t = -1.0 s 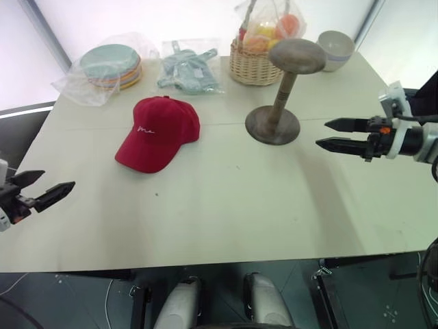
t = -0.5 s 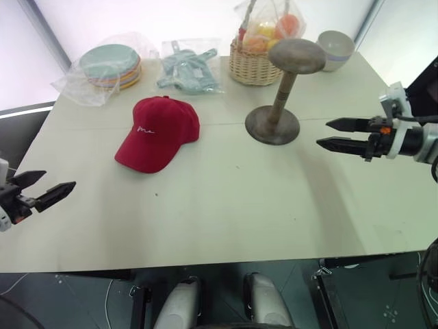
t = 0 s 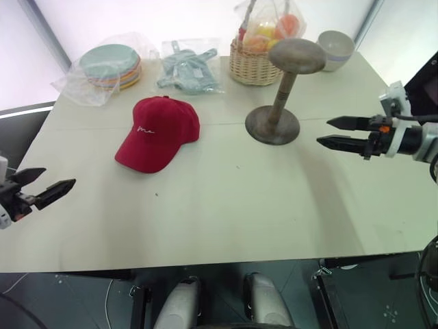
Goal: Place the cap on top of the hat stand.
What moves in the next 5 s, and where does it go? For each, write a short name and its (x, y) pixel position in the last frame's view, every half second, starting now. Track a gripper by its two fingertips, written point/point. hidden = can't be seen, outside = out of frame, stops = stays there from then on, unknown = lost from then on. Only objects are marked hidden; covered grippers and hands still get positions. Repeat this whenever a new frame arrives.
red baseball cap: (159, 133) (159, 133) (159, 133) (159, 133) (159, 133) (163, 124) (157, 57) (226, 3) (300, 29) (309, 59) (302, 82)
left gripper: (76, 180)/(47, 169) (83, 172)/(60, 168) (102, 163)/(93, 174) (121, 158)/(120, 180) (142, 145)/(141, 166) (151, 145)/(150, 149) (149, 85)/(147, 90) (229, 10)/(228, 16) (297, 53)/(295, 58) (309, 86)/(307, 91) (308, 111)/(306, 116)
right gripper: (326, 122)/(316, 140) (312, 120)/(303, 139) (290, 125)/(286, 148) (274, 129)/(272, 156) (272, 126)/(270, 154) (273, 127)/(270, 154) (297, 110)/(289, 135) (333, 90)/(319, 112) (361, 95)/(344, 115) stops

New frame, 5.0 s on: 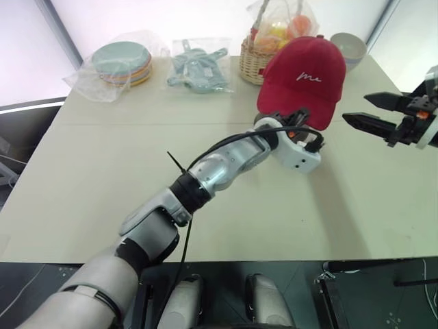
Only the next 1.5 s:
left gripper: (308, 111)/(306, 116) (313, 115)/(311, 120) (308, 110)/(302, 133) (291, 121)/(286, 141)

